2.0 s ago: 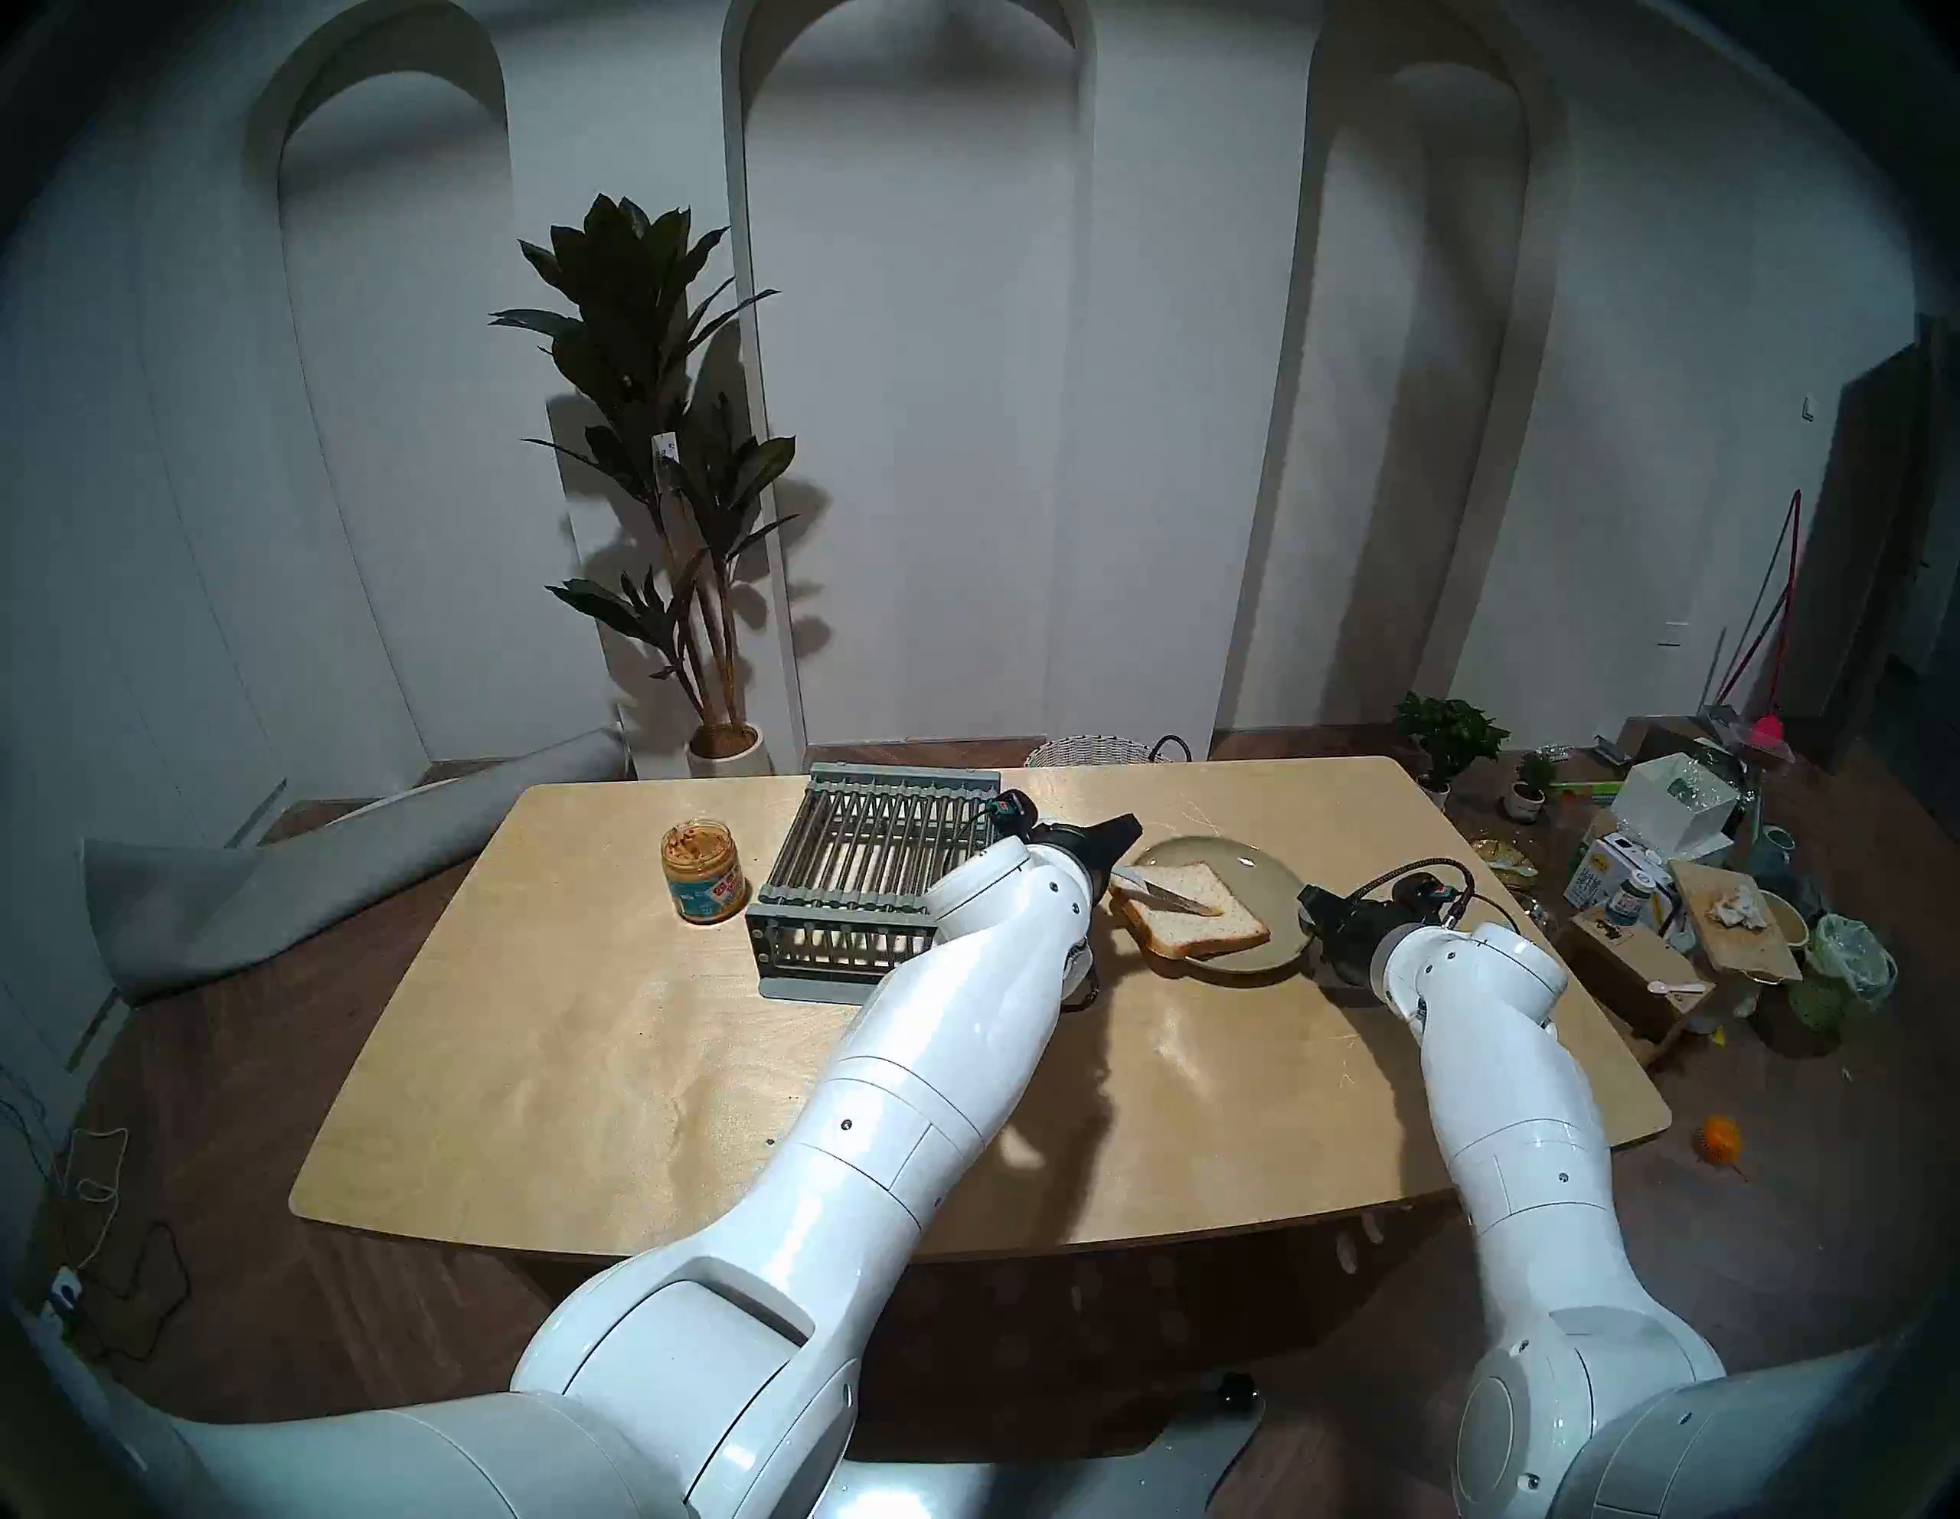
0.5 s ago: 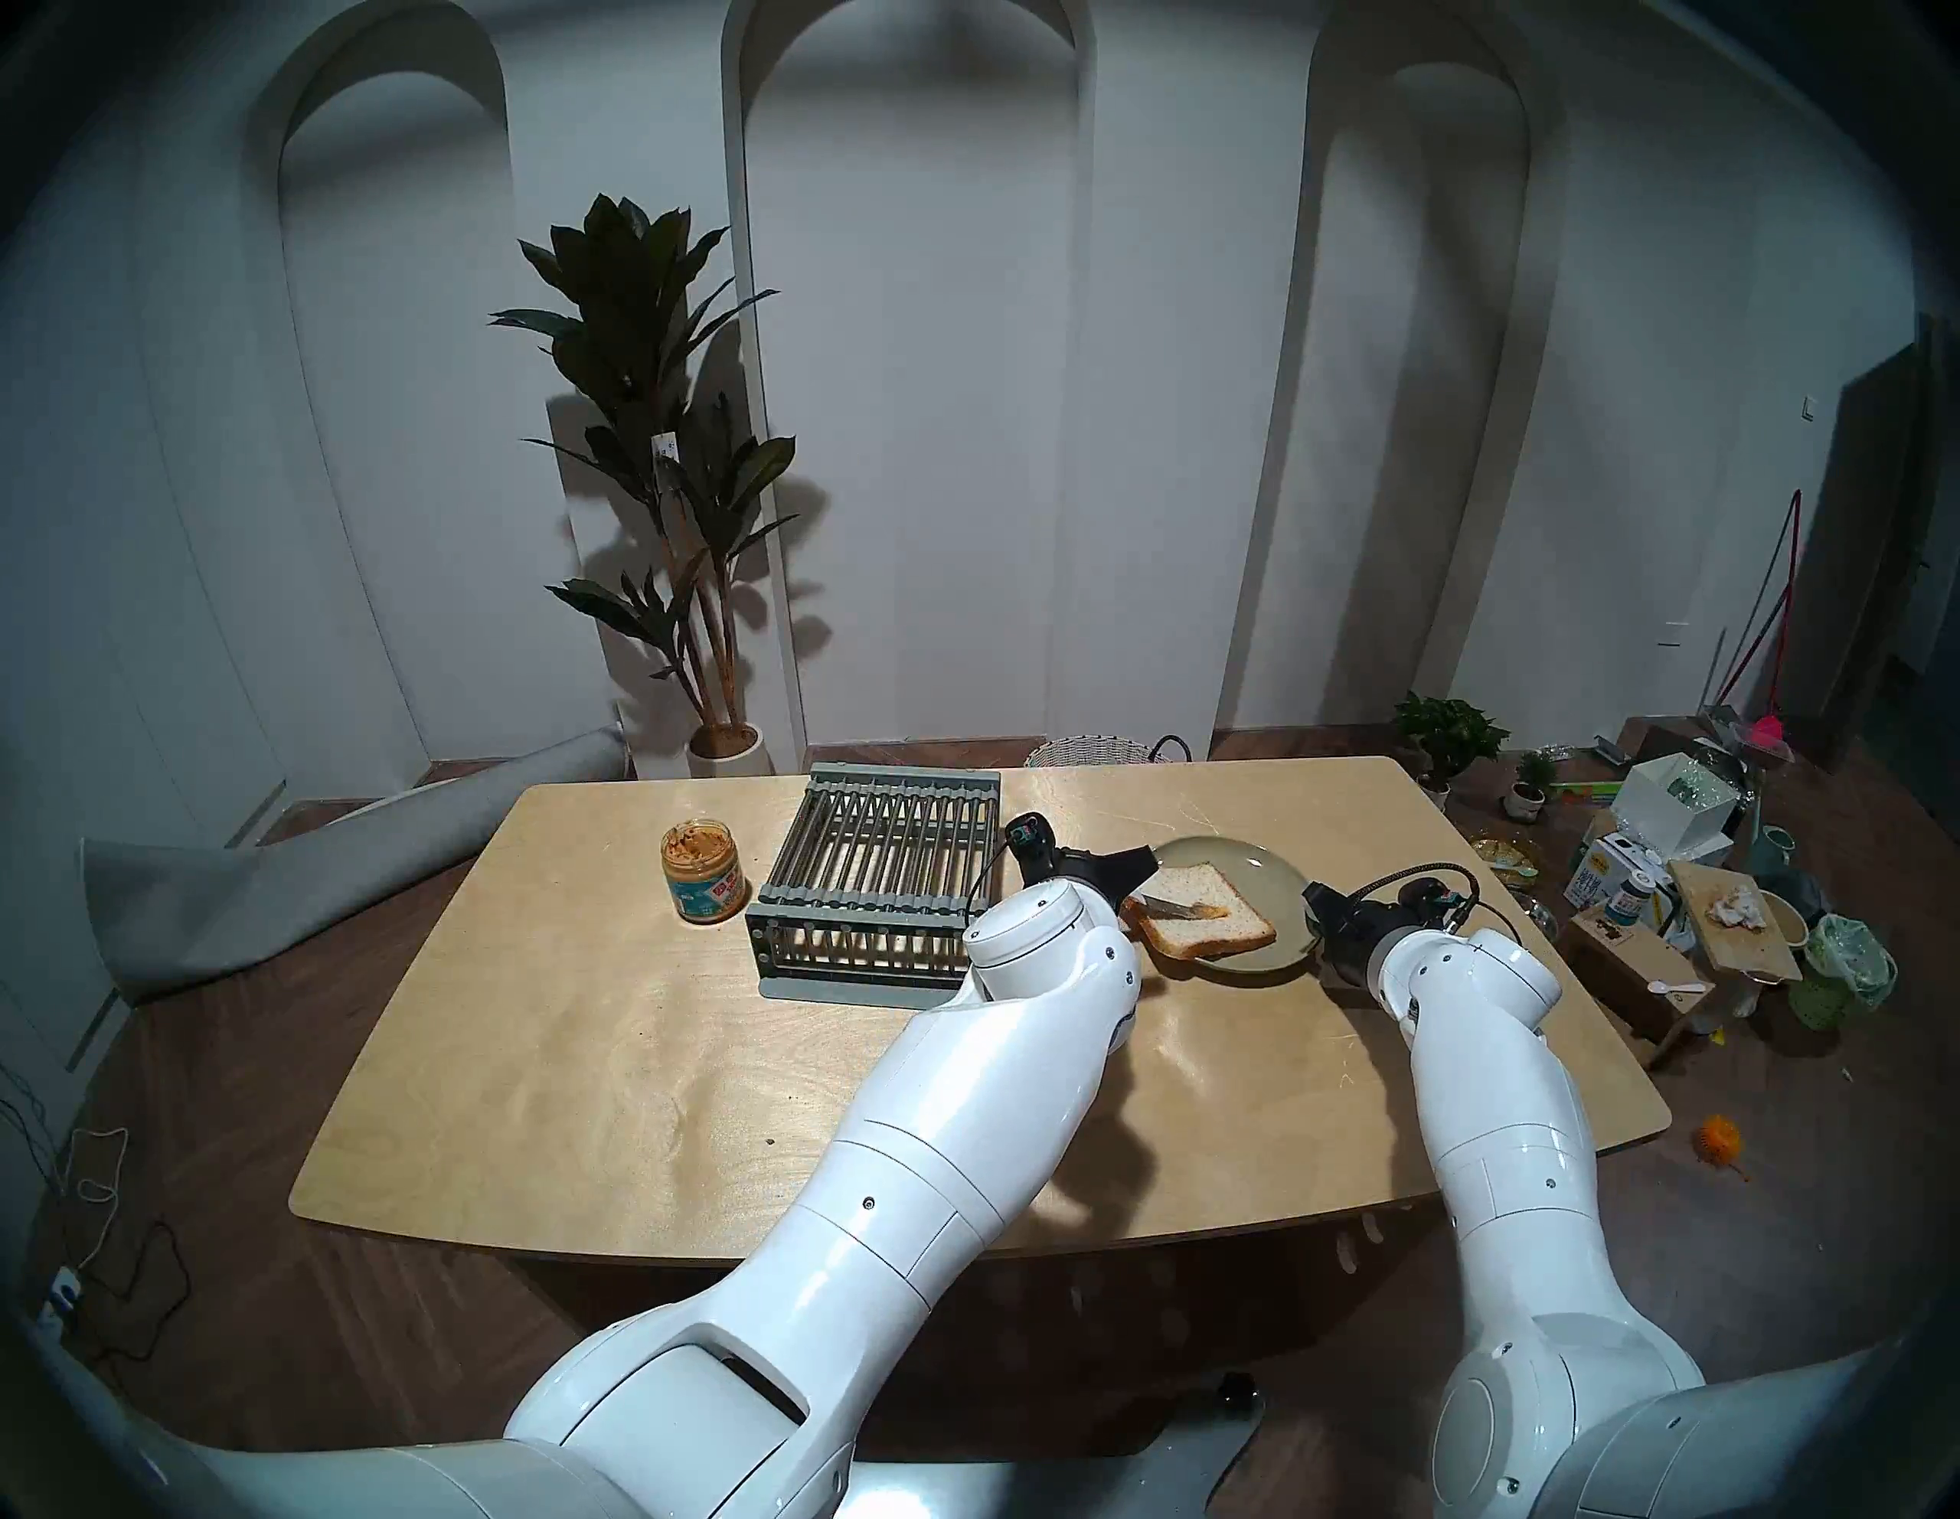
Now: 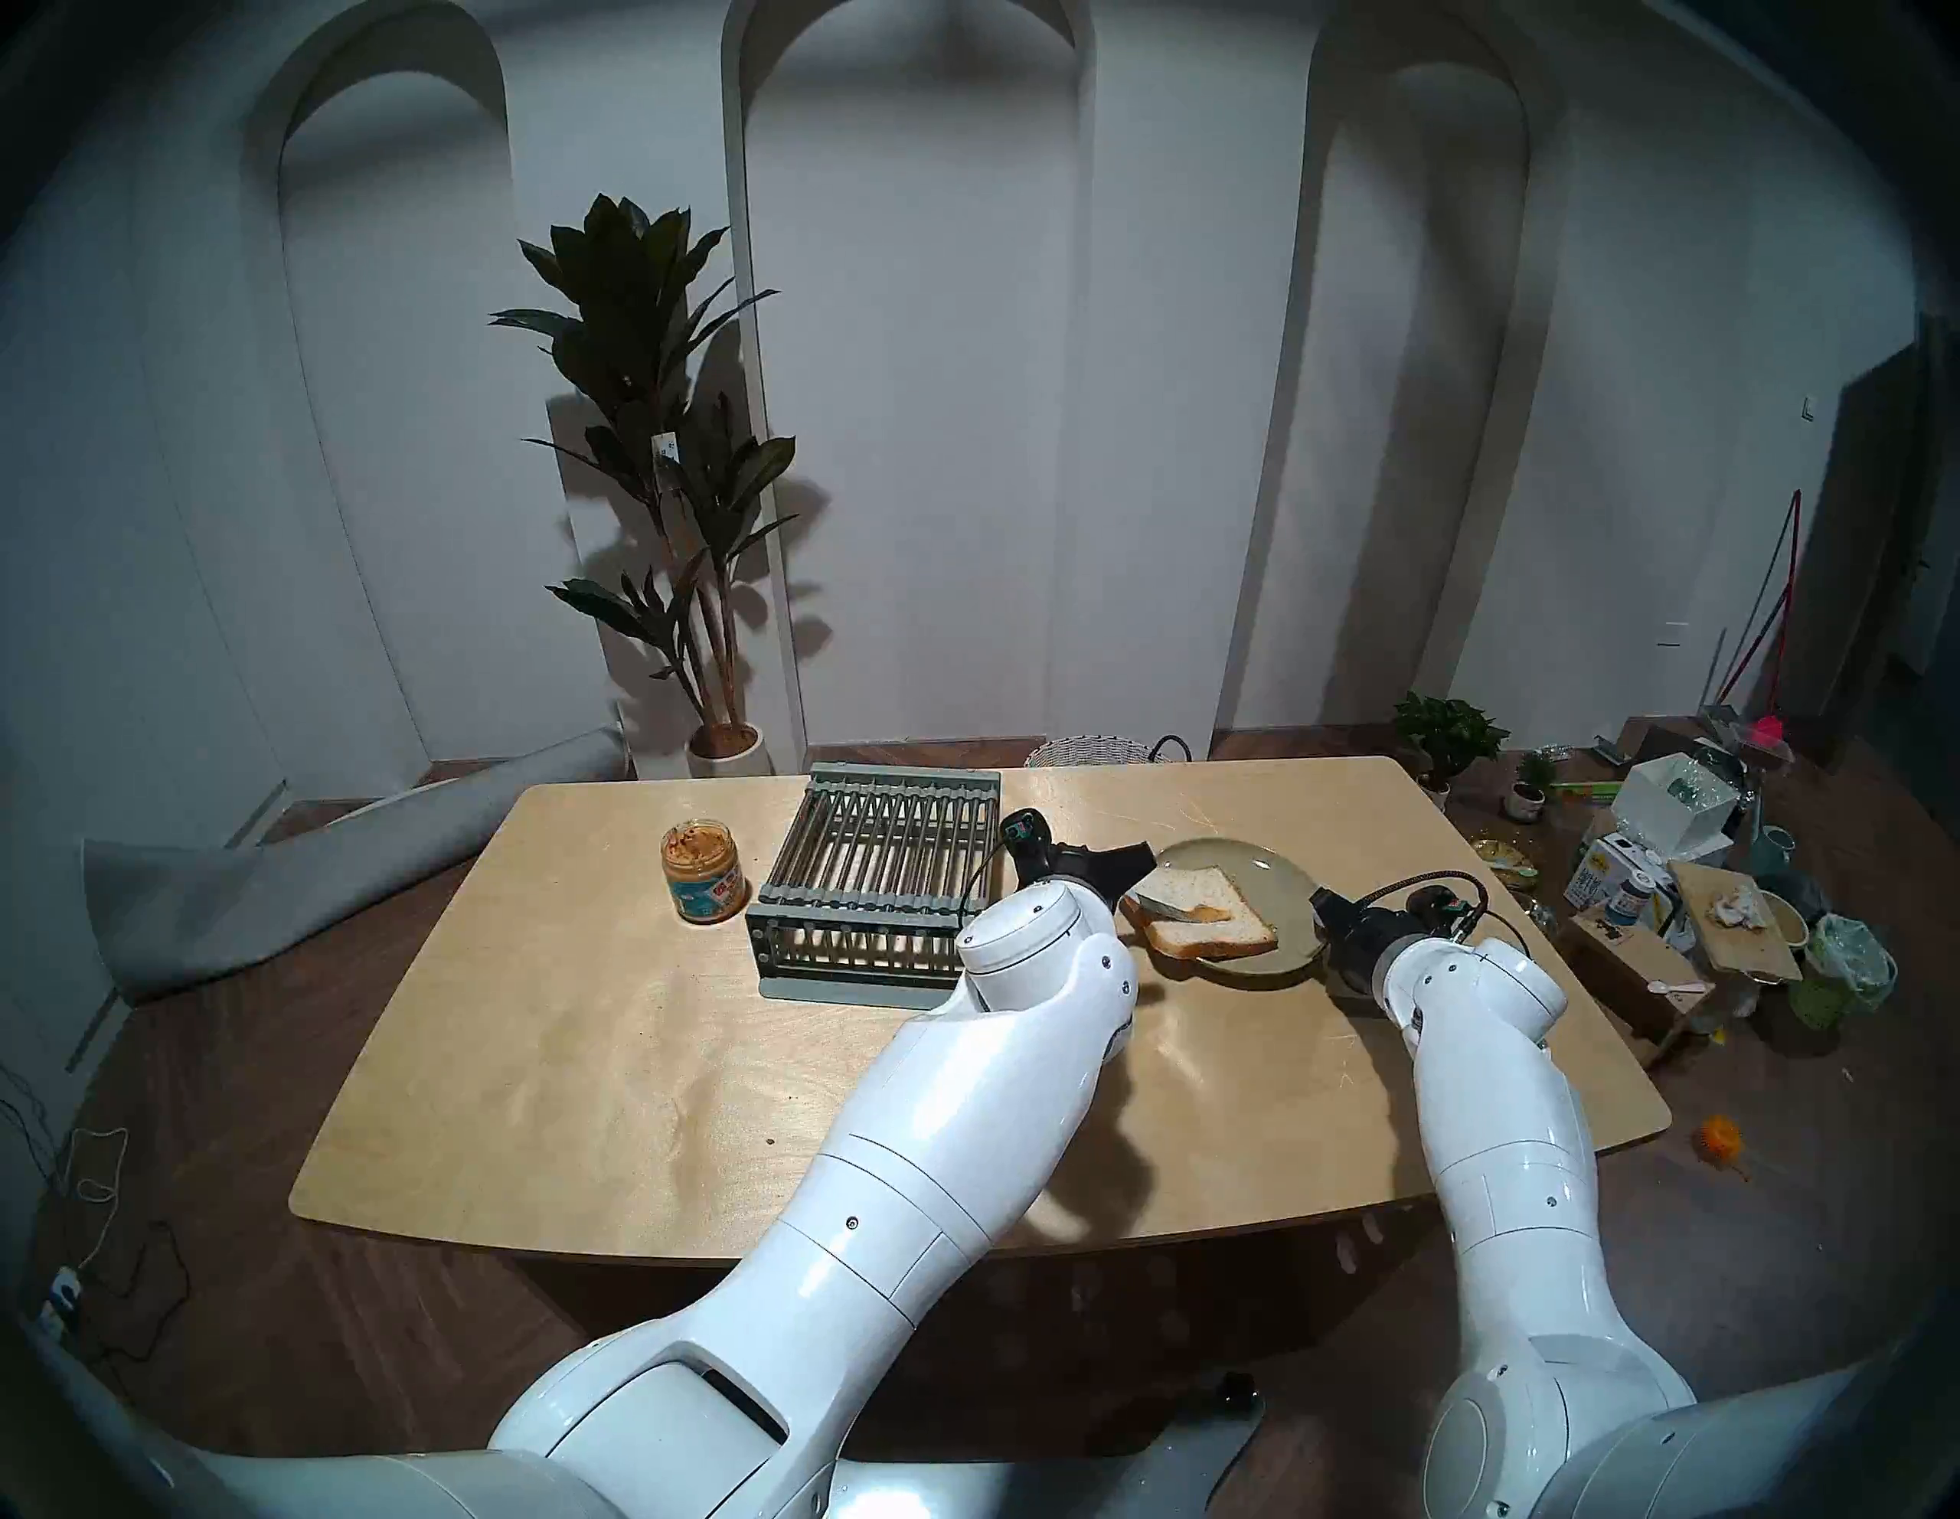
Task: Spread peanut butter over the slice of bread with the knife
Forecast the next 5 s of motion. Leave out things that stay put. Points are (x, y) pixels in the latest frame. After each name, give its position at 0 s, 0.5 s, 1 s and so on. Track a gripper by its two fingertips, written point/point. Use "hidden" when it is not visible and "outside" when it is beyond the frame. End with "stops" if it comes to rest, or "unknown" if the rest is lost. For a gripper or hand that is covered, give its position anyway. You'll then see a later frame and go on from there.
knife: (1155, 900) (1145, 897) (1143, 888) (1153, 861) hidden hidden hidden hidden hidden hidden hidden
robot's left gripper: (1069, 858)/(1072, 857) (1063, 845)/(1066, 844) (1065, 825)/(1067, 824) (1110, 794)/(1112, 793) (1099, 729)/(1102, 728) (1033, 698)/(1036, 698) (1001, 696)/(1004, 695) (976, 687)/(979, 687) (876, 685)/(879, 685) (843, 764)/(846, 764) (833, 758)/(837, 758)
robot's right gripper: (1309, 913)/(1308, 912) (1313, 915)/(1311, 913) (1313, 910)/(1312, 909) (1314, 910)/(1313, 908) (1312, 913)/(1310, 912) (1299, 919)/(1298, 918) (1301, 915)/(1298, 912) (1366, 892)/(1310, 853) (1420, 791)/(1358, 756) (1402, 780)/(1333, 756) (1378, 806)/(1308, 784)

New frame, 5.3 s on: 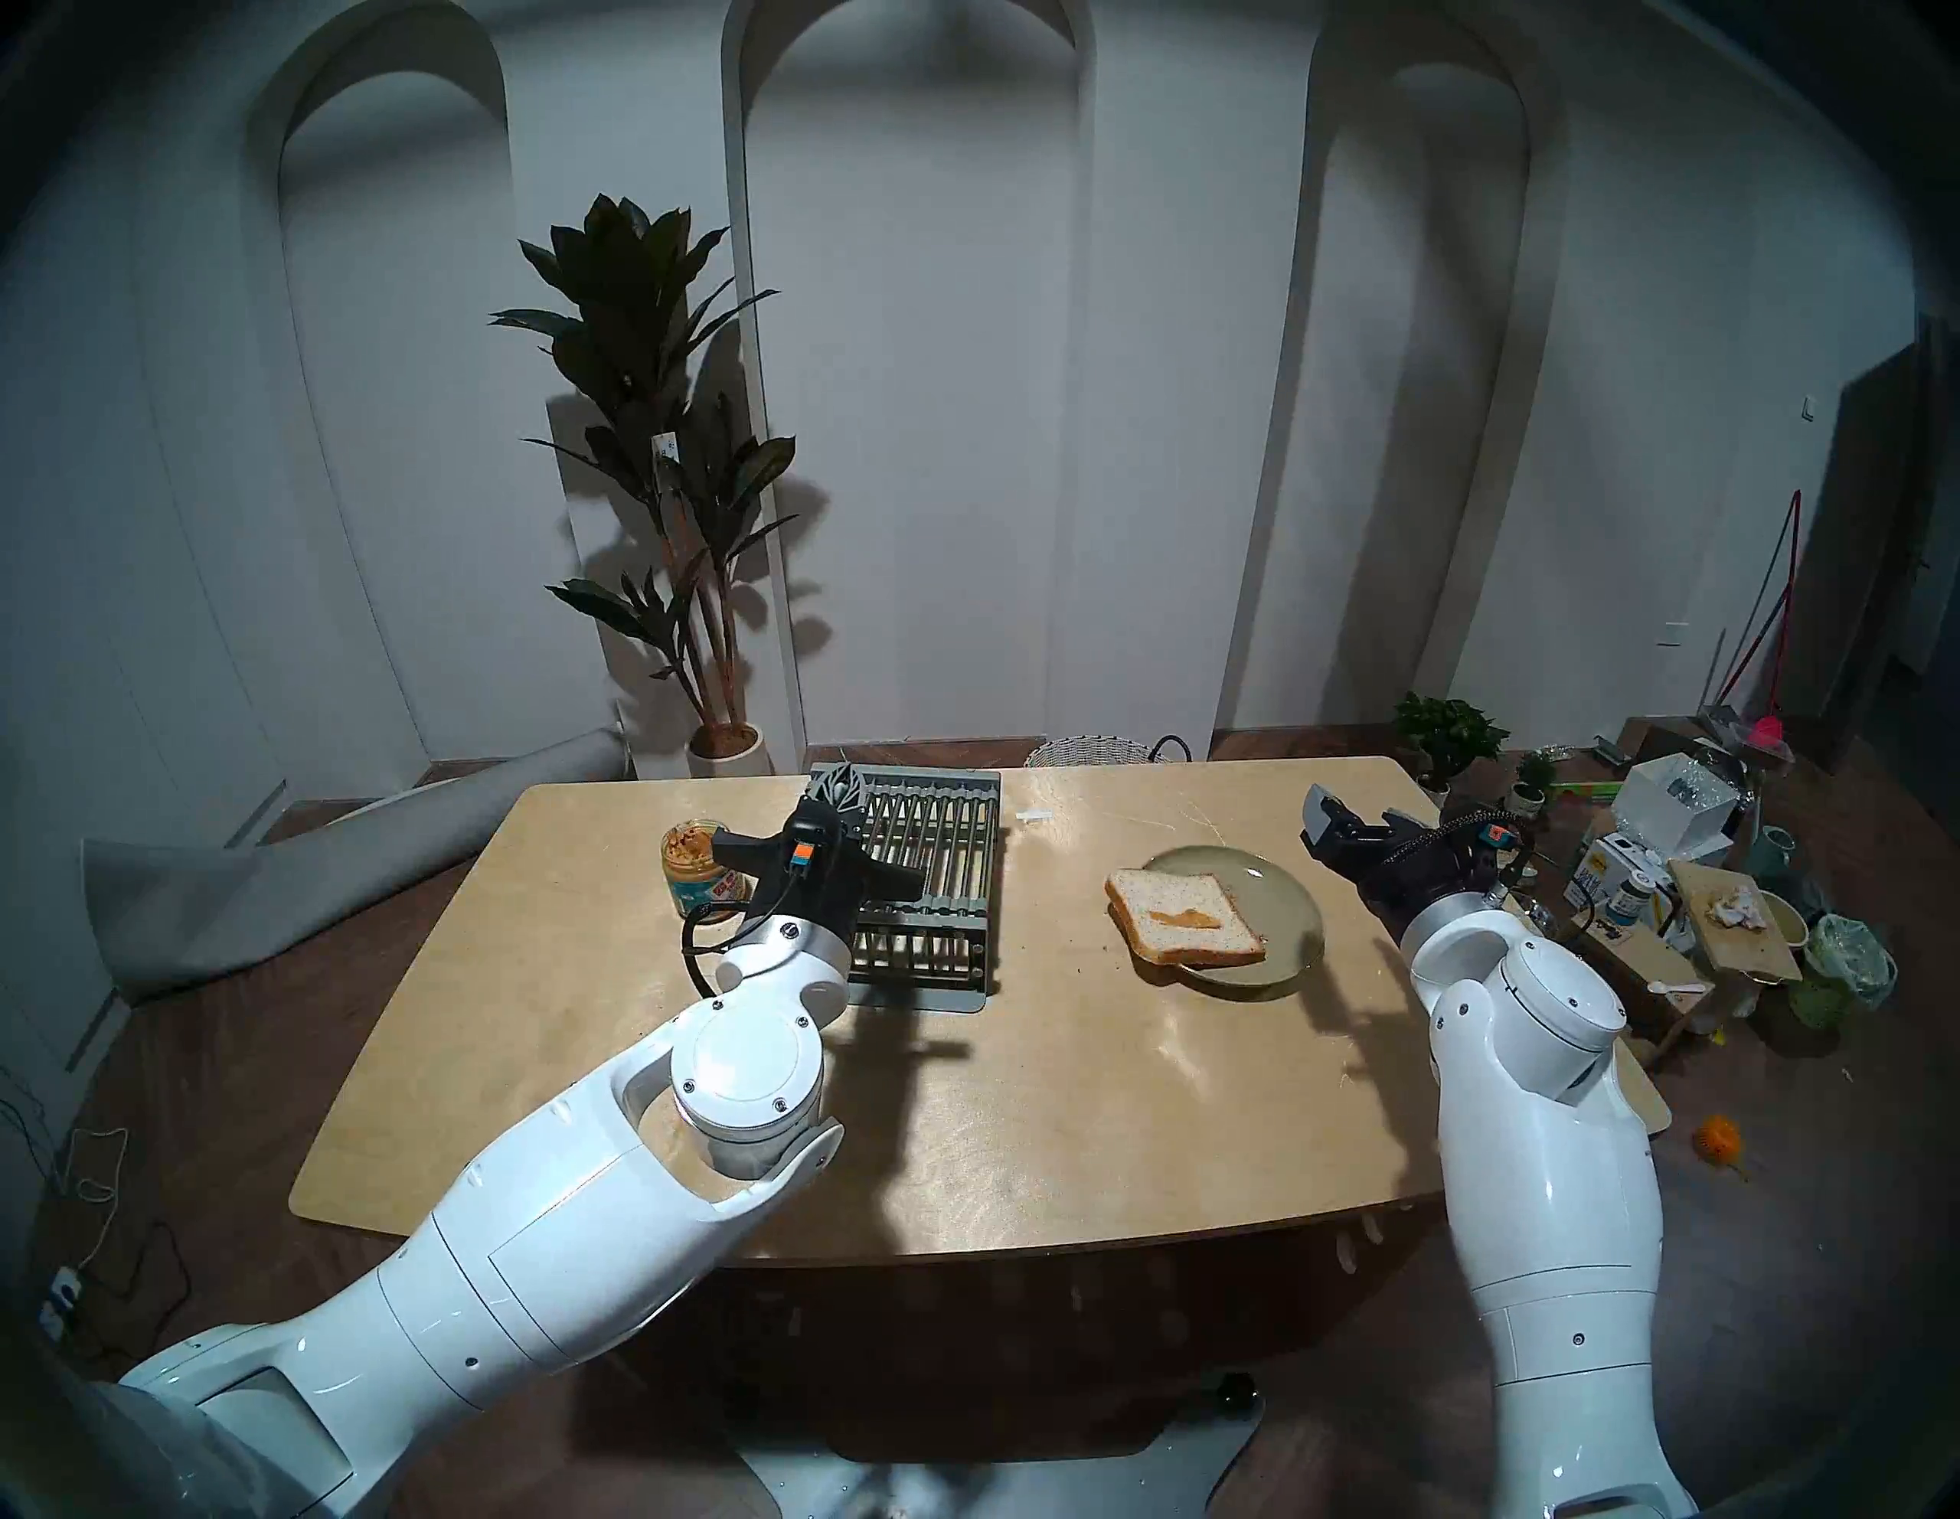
robot's left gripper: (841, 768)/(843, 769) (856, 776)/(859, 777) (852, 799)/(855, 800) (849, 813)/(852, 813) (836, 837)/(839, 837) (832, 850)/(834, 850) (821, 846)/(832, 847) (794, 842)/(849, 849) (788, 850)/(875, 870) (796, 850)/(879, 879) (830, 842)/(906, 881)

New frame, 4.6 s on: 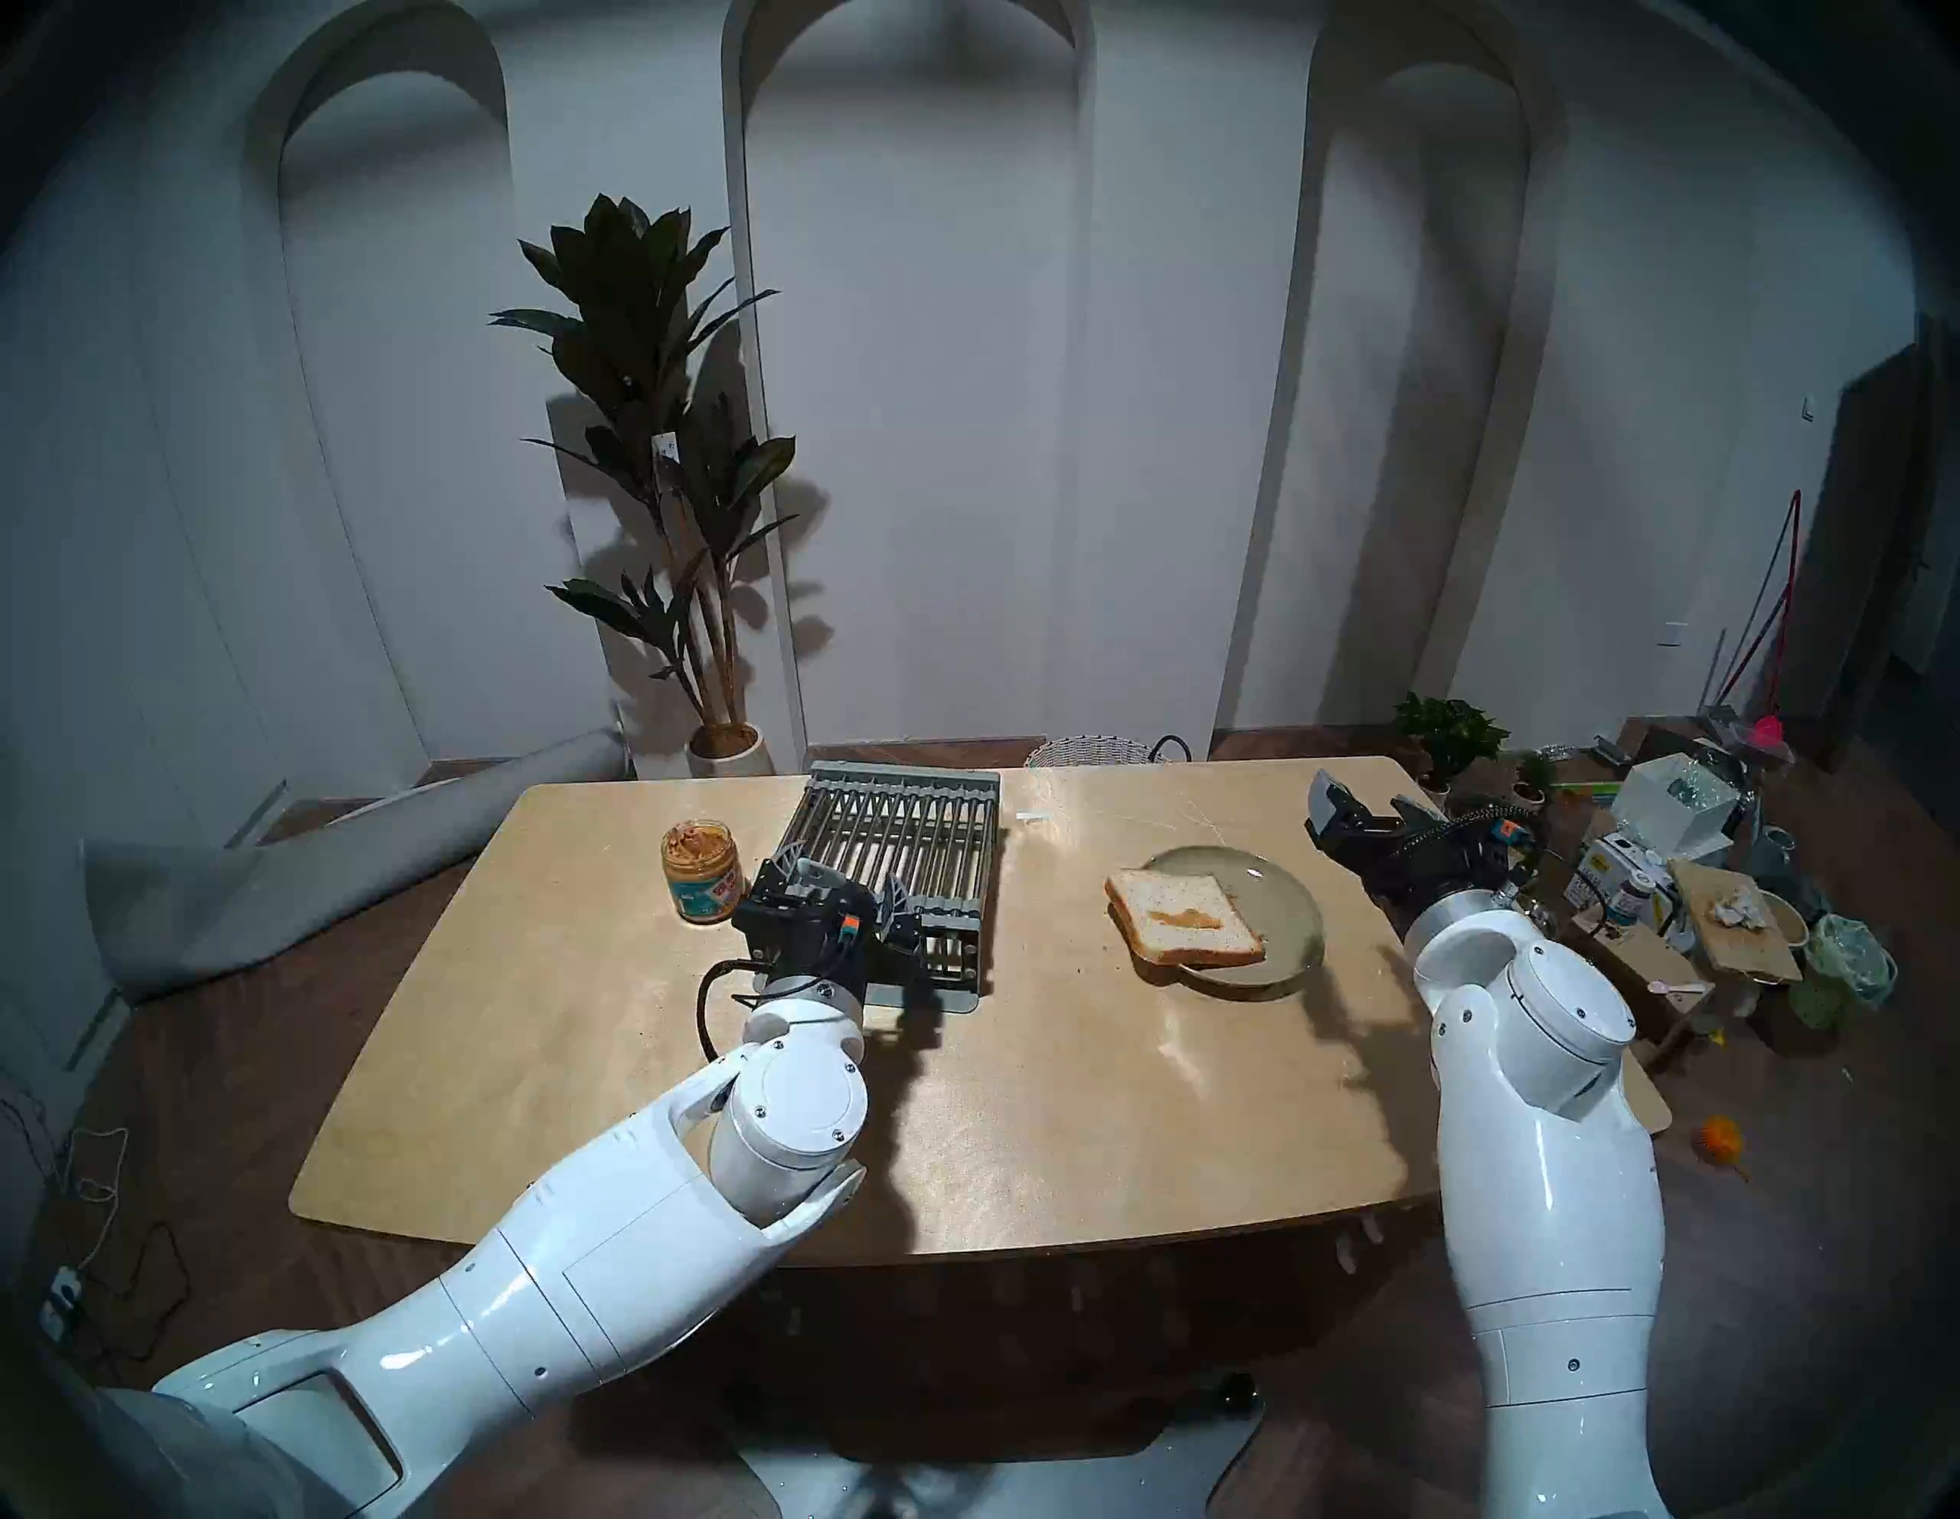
robot's left gripper: (801, 848)/(882, 879) (832, 842)/(907, 882) (833, 851)/(906, 895) (832, 860)/(905, 904) (835, 865)/(907, 905) (820, 887)/(899, 914) (825, 917)/(906, 940) (826, 920)/(909, 946) (831, 925)/(914, 952) (845, 938)/(926, 962) (834, 944)/(916, 967)

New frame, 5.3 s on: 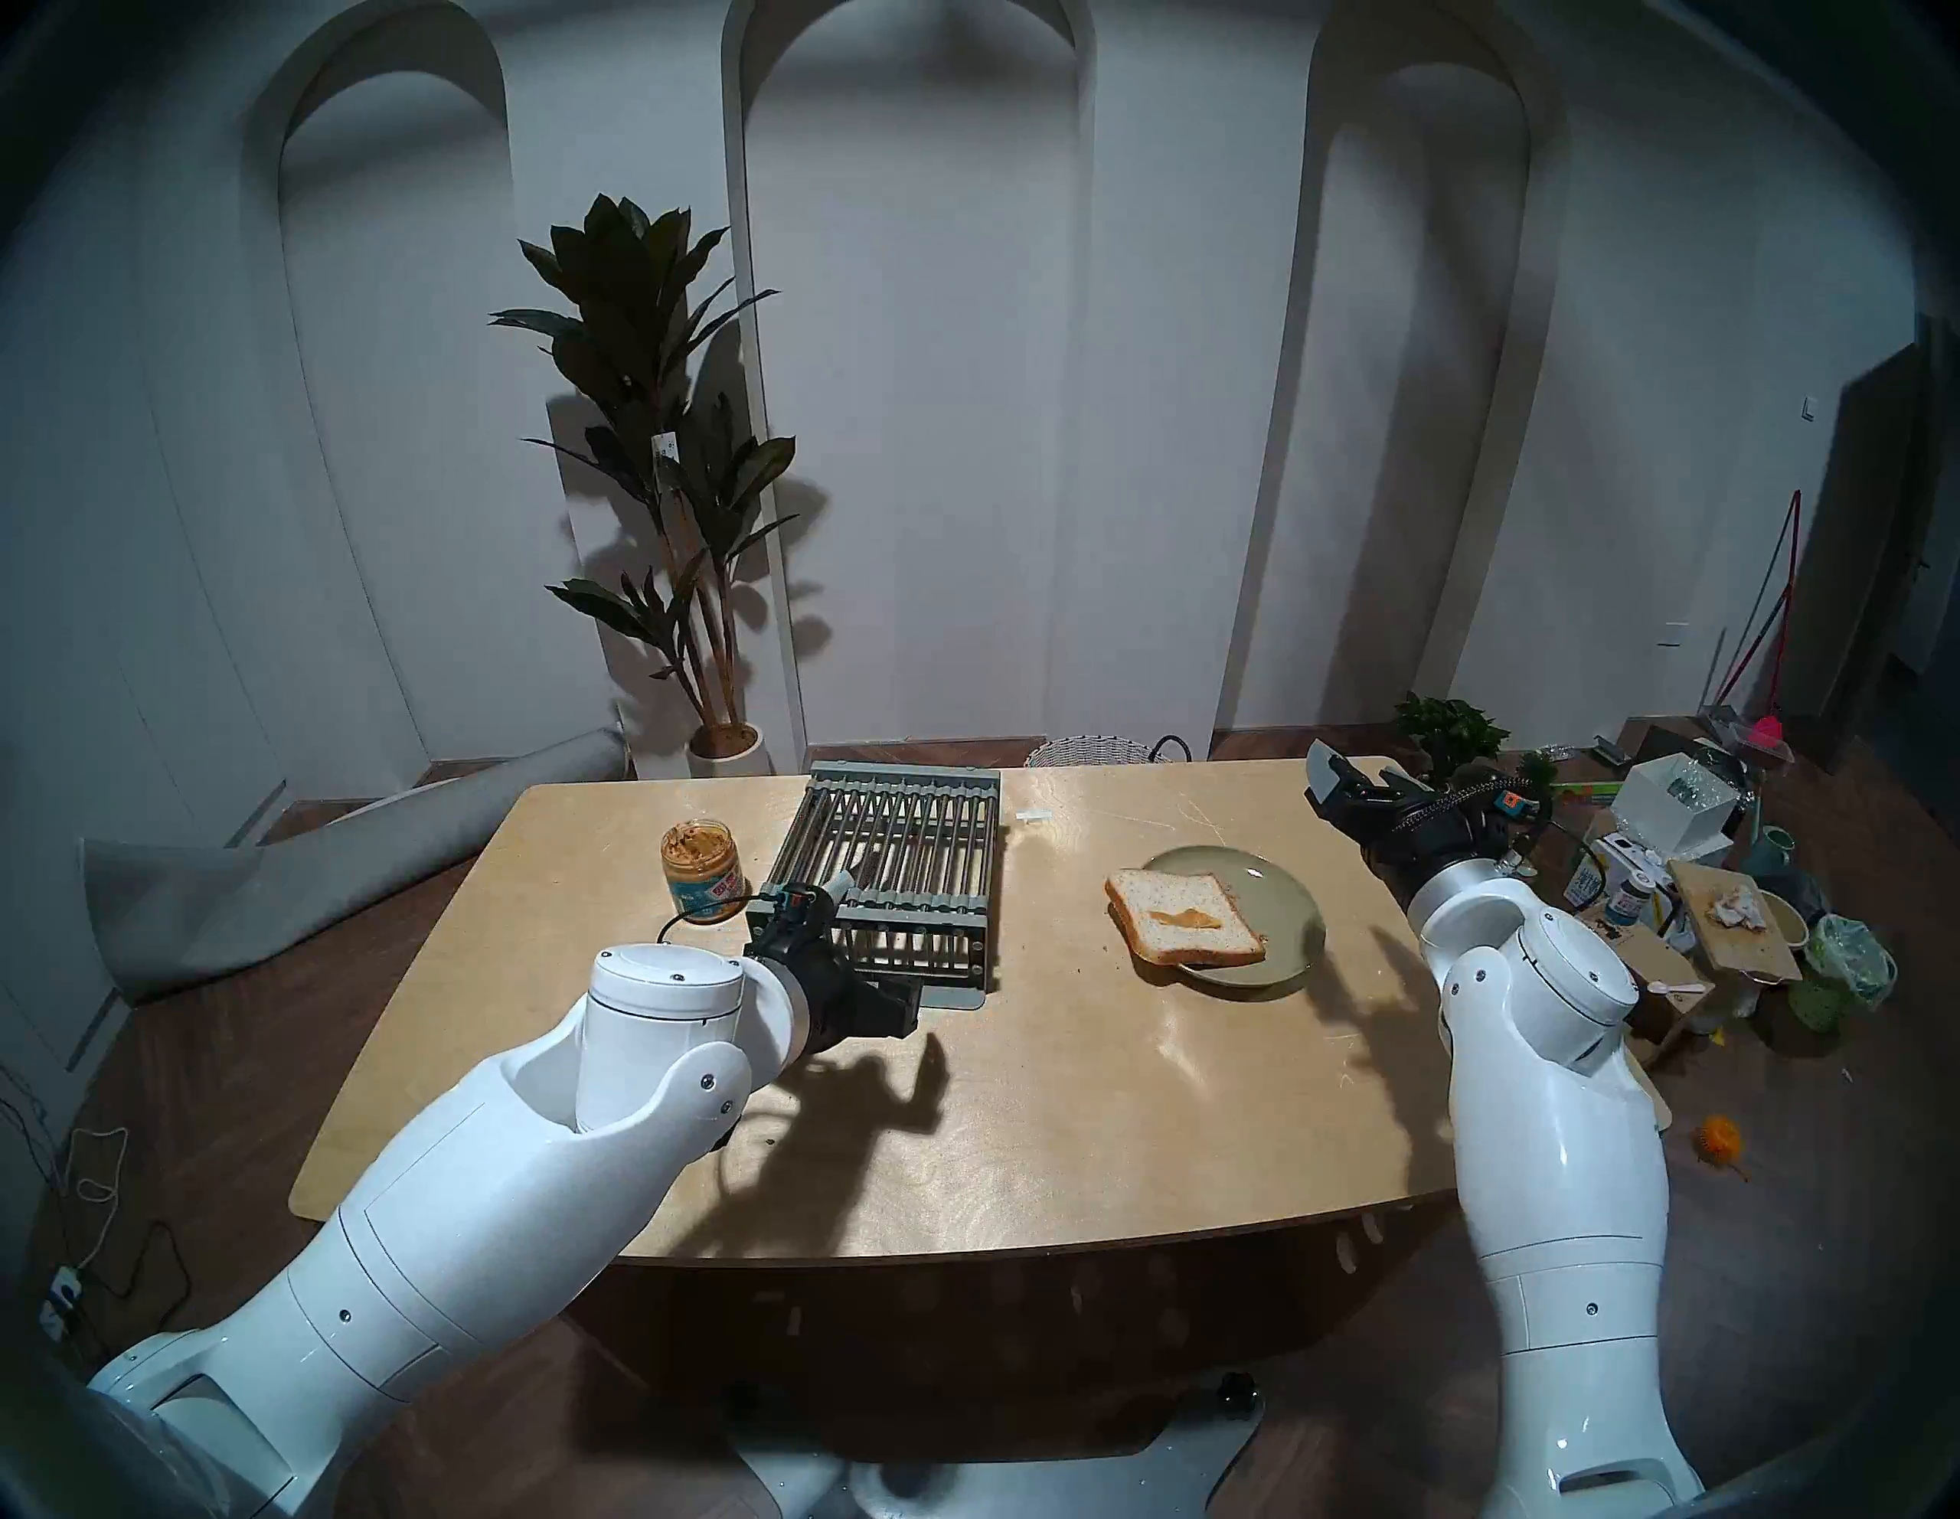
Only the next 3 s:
robot's left gripper: (823, 966)/(906, 986) (805, 965)/(893, 984) (697, 799)/(801, 814) (622, 770)/(729, 789) (624, 758)/(722, 772) (636, 747)/(727, 763) (640, 740)/(728, 757)
robot's right gripper: (1369, 763)/(1302, 739) (1369, 761)/(1302, 739) (1339, 757)/(1271, 739) (1260, 771)/(1185, 764) (1261, 766)/(1182, 761) stops

